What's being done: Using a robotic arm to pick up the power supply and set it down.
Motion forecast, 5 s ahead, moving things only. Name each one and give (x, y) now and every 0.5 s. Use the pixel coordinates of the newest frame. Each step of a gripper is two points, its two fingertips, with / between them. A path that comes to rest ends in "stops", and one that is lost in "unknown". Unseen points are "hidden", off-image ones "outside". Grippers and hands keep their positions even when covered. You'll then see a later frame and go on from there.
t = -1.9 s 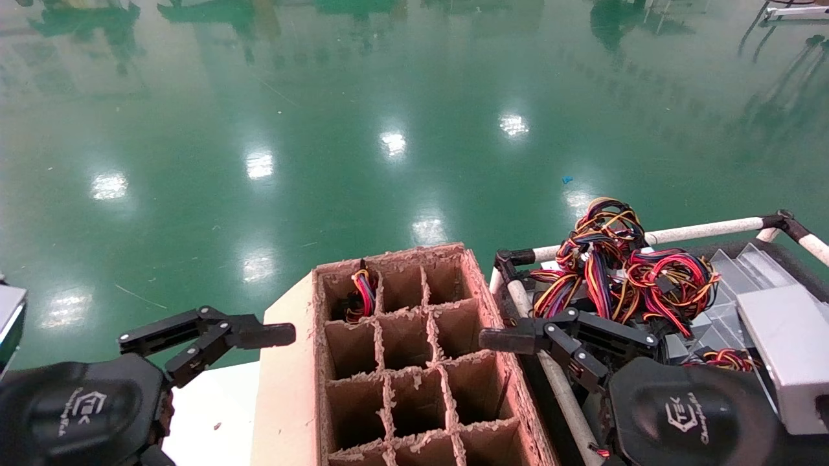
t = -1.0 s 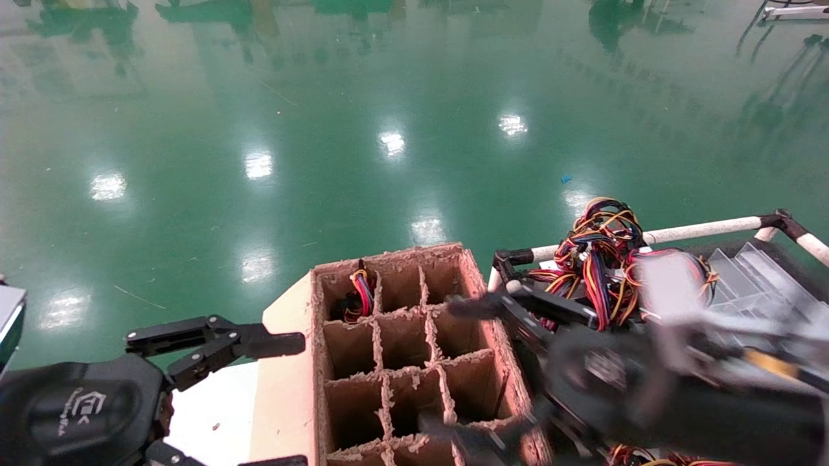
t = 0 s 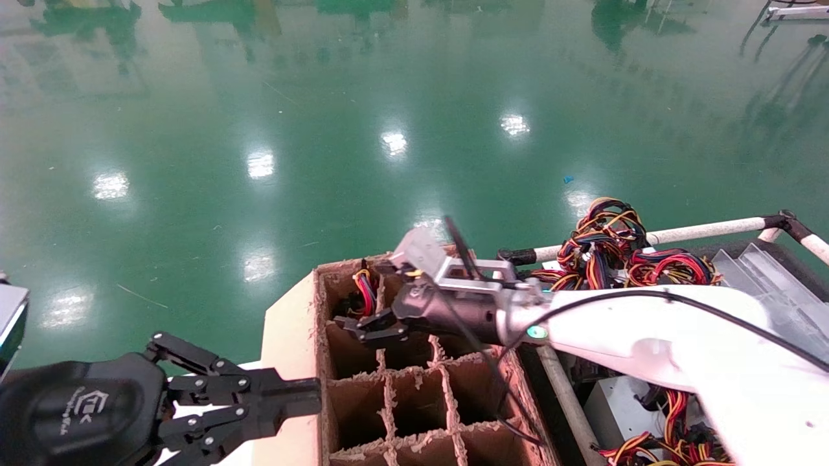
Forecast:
gray power supply with colored cables: (359, 317) (359, 317) (359, 317) (359, 317) (355, 312) (351, 307) (381, 255) (510, 198) (735, 221) (802, 320) (811, 405)
robot's left gripper: (319, 403)/(318, 381) (319, 395)/(319, 388) (319, 395)/(319, 388) (319, 395)/(319, 388) (319, 395)/(319, 388) (319, 400)/(319, 384) (315, 424)/(314, 364) (301, 459)/(302, 341) outside/(294, 332) stops
robot's right gripper: (349, 321)/(376, 278) (344, 316)/(372, 276) (346, 316)/(371, 282) (347, 313)/(362, 293) (348, 306)/(353, 300) (340, 276)/(342, 274) (356, 198)/(359, 196) (521, 106)/(524, 103) (806, 104)/(810, 100) outside outside

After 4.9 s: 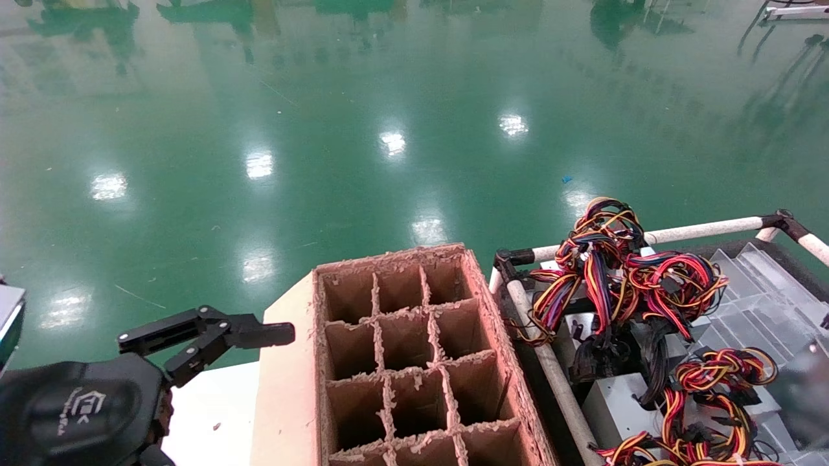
gray power supply with colored cables: (810, 399) (815, 432) (808, 441) (803, 437) (800, 430) (804, 442) (811, 455) (808, 455) (815, 454) hidden hidden
robot's right gripper: outside outside outside outside outside outside outside outside outside outside (730, 422)/(735, 392)

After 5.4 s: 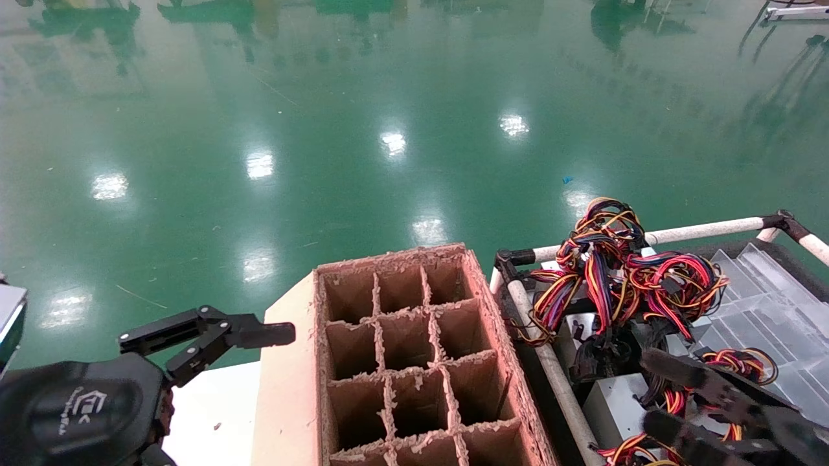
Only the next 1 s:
robot's right gripper: (649, 423)/(646, 372) (563, 459)/(557, 369) outside/(493, 372)

